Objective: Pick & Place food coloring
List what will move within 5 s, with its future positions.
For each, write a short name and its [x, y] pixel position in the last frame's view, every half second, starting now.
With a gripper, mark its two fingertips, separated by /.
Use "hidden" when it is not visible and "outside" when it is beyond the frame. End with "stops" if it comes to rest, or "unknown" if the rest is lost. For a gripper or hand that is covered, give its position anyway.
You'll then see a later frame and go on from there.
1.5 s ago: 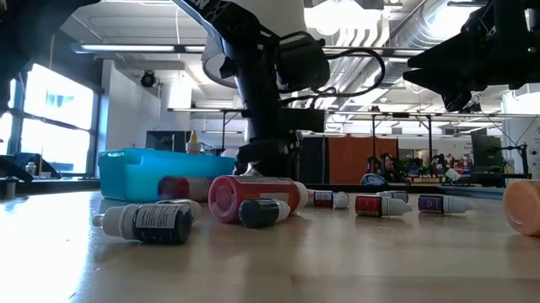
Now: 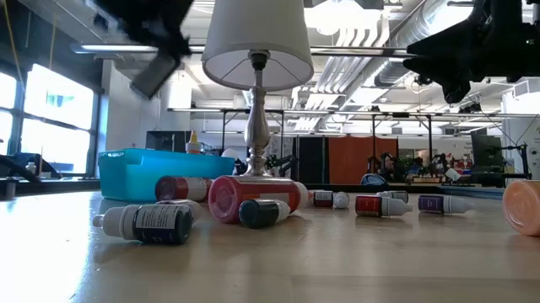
large green food coloring bottle: [159, 70] [173, 83] [186, 97] [199, 110] [252, 40] [268, 32] [268, 28] [268, 21] [269, 18] [280, 14] [282, 23]
robot's left gripper: [184, 53]/[192, 54] [234, 84]/[241, 83] [209, 93]/[215, 90] [215, 86]/[219, 82] outside [284, 4]/outside outside outside outside outside outside
robot's right gripper: [407, 50]/[404, 61] [409, 34]/[406, 43] [409, 34]/[406, 45] [410, 32]/[406, 44] [384, 33]/[380, 44] [308, 20]/[309, 29] [281, 3]/[284, 16] [279, 6]/[281, 19] outside/[280, 13] outside/[280, 6] [278, 2]/[280, 15]

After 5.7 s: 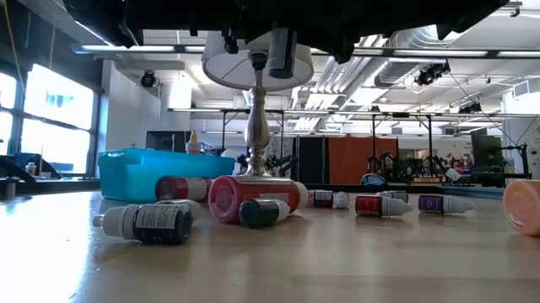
large green food coloring bottle: [283, 37] [286, 47] [278, 59] [235, 80] [209, 126] [214, 143] [216, 160] [218, 166] stops
teal plastic bin: [166, 175] [166, 175] [166, 175] [166, 175] [167, 175] [169, 175] [177, 176] [184, 176] stops
large dark red food coloring bottle: [187, 189] [187, 189] [187, 189] [187, 189] [187, 189] [187, 189] [188, 189] [190, 189] [194, 190] [199, 190] [201, 190]
robot's left gripper: [295, 18]/[302, 8] [288, 27]/[295, 20] [250, 0]/outside outside outside outside outside outside outside outside outside
robot's right gripper: [279, 19]/[281, 30] [280, 28]/[283, 37] [282, 41]/[286, 49] [219, 78]/[228, 83] [204, 118]/[216, 120] [208, 131]/[219, 133] [211, 150]/[223, 151] [210, 151]/[222, 154] [210, 141]/[223, 143] [222, 97]/[233, 100] [344, 57]/[334, 69]

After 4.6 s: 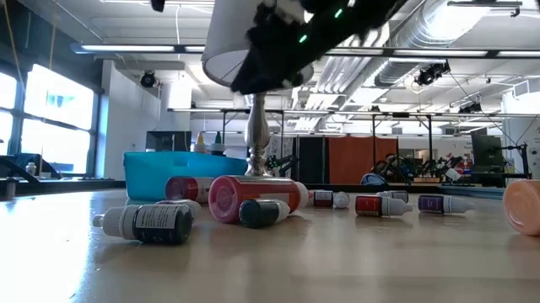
large orange food coloring bottle: [534, 208] [534, 208] [534, 208] [534, 208] [533, 207] [532, 207] [529, 207] [529, 208] [527, 207] [489, 120] [407, 8]
robot's left gripper: outside outside stops
robot's right gripper: [233, 86]/[241, 89] [385, 56]/[368, 70] outside outside outside outside outside outside outside outside outside

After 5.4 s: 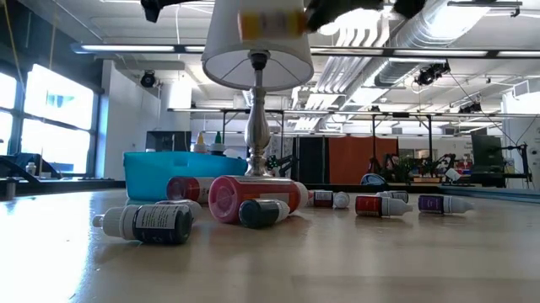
large green food coloring bottle: [218, 166] [218, 166] [224, 166] [230, 166] stops
teal plastic bin: [186, 176] [186, 176] [198, 177] [205, 177] stops
large yellow food coloring bottle: [200, 166] [200, 166] [208, 166] [217, 167] stops
large orange food coloring bottle: [279, 24] [246, 101] [248, 147] [253, 163] [252, 166] stops
large red food coloring bottle: [259, 199] [259, 199] [259, 199] [259, 199] [259, 199] [259, 199] [259, 199] [259, 199] [257, 198] [254, 197] [251, 171]
robot's left gripper: outside outside outside [179, 4]/[186, 6] [179, 4]/[186, 6] [179, 4]/[186, 6] [186, 23]/[187, 14] [169, 55]/[170, 46] stops
robot's right gripper: [308, 27]/[303, 21] [268, 91]/[258, 81] [264, 130]/[253, 125] [266, 143]/[254, 139] [264, 144]/[250, 138] [273, 102]/[262, 93] [296, 75]/[290, 77] [304, 136]/[283, 131] [305, 177]/[284, 170] [294, 202]/[275, 193] [292, 191]/[278, 184]

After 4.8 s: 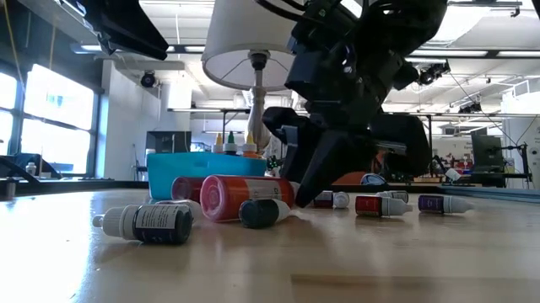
teal plastic bin: [206, 177] [206, 177] [206, 177] [206, 177] [207, 177] [209, 177] [213, 177] [217, 177] stops
large red food coloring bottle: [252, 197] [249, 133] [250, 111] [246, 131] [249, 142] [251, 147] [250, 154] [248, 163] stops
large dark red food coloring bottle: [207, 190] [207, 190] [207, 190] [207, 190] [210, 190] [213, 191] [218, 191] [224, 191] stops
small pink dropper bottle: hidden [220, 199] [220, 199] [220, 199] [221, 199] [224, 199] [230, 199] [239, 200] stops
robot's left gripper: [168, 56]/[170, 48] [169, 56]/[170, 48] [170, 55]/[172, 49] [170, 54]/[172, 49] [170, 54]/[172, 49] [171, 54]/[173, 49] [171, 54]/[173, 49] [171, 53]/[174, 49] [164, 55]/[164, 44] [145, 108]/[147, 94] [157, 113]/[159, 101]
robot's right gripper: [292, 200]/[277, 193] [280, 124]/[270, 114] [272, 96]/[261, 88] [261, 114]/[251, 106] [261, 123]/[251, 115] [260, 129]/[250, 122] [267, 136]/[254, 128] [262, 127]/[251, 118] [275, 102]/[267, 91] [271, 107]/[265, 105] [265, 123]/[258, 121]

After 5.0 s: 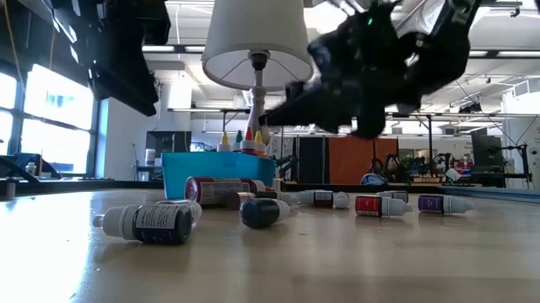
large dark red food coloring bottle: [225, 191] [225, 191] [228, 191] [225, 191] [246, 140] [246, 84] [236, 131] [231, 144] [239, 152] stops
robot's left gripper: [157, 113]/[159, 101] [159, 111]/[161, 100] [161, 110]/[163, 99] [161, 110]/[163, 99] [161, 111]/[163, 99] [155, 110]/[158, 102] [125, 105]/[130, 103] [123, 105]/[127, 103] [126, 103]/[131, 101] stops
robot's right gripper: [265, 123]/[258, 121] [250, 169]/[243, 167] [253, 188]/[247, 183] [255, 201]/[248, 197] [269, 144]/[264, 138] [265, 80]/[257, 69] [246, 119]/[235, 112] [251, 134]/[238, 128] [249, 137]/[236, 130] stops

